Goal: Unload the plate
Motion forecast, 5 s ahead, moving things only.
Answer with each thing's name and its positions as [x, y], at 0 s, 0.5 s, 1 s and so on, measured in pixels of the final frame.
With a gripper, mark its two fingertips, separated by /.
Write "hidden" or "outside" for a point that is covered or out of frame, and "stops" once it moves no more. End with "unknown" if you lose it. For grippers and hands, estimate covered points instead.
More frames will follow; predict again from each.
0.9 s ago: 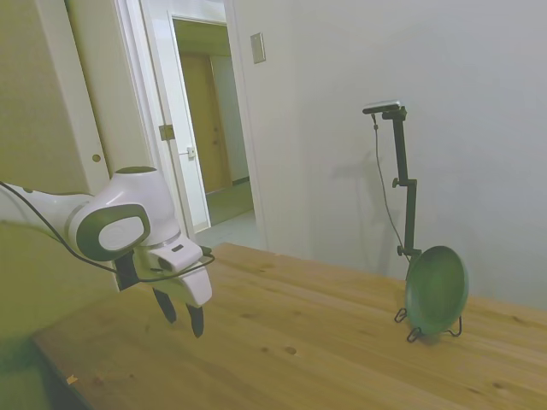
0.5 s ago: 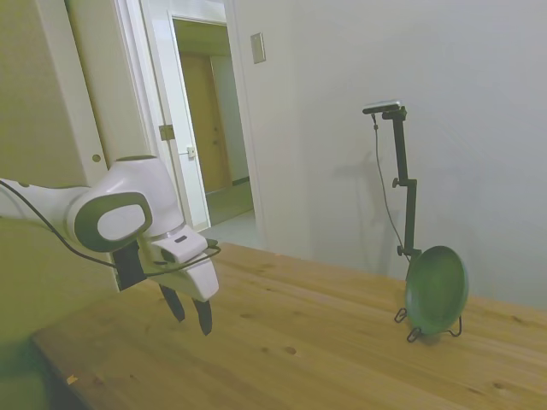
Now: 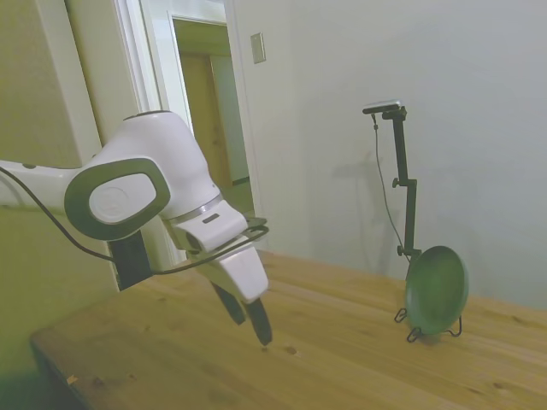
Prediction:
green plate: [437, 290] [437, 290] [437, 290] [437, 290] [437, 290] [437, 290] [437, 290] [437, 290] [437, 290] [446, 288] [418, 263]
black wire plate stand: [431, 311] [431, 311] [431, 311] [431, 311] [431, 311] [431, 311] [431, 311] [431, 311] [431, 311] [443, 307] [440, 306]
gripper: [273, 342]/[248, 322] [375, 329]/[340, 309] [418, 295]/[380, 279] [475, 296]/[433, 280] [497, 289]/[455, 275] [502, 294]/[461, 282] [495, 293]/[456, 282] [485, 289]/[450, 279] [475, 286]/[459, 282] [473, 286]/[467, 285] [463, 276]/[463, 276]

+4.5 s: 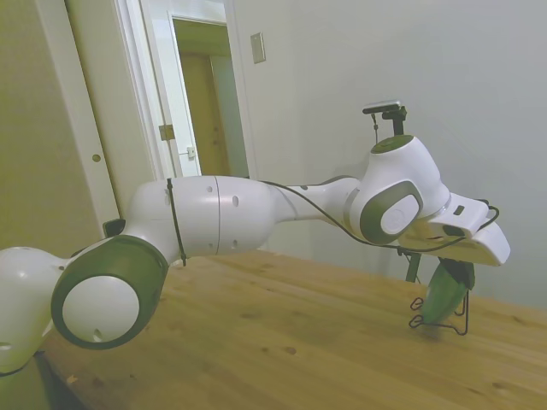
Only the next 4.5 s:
green plate: [446, 288] [418, 263] [390, 239] [353, 231] [311, 259] [308, 301] [311, 315] [314, 329] stops
gripper: [473, 286]/[467, 285] [463, 276]/[463, 276] [437, 234]/[437, 234] [372, 226]/[372, 226] [330, 264]/[330, 264] [332, 312]/[332, 312] [338, 336]/[338, 336] [346, 341]/[346, 341] [352, 344]/[347, 340] [357, 278]/[336, 270]

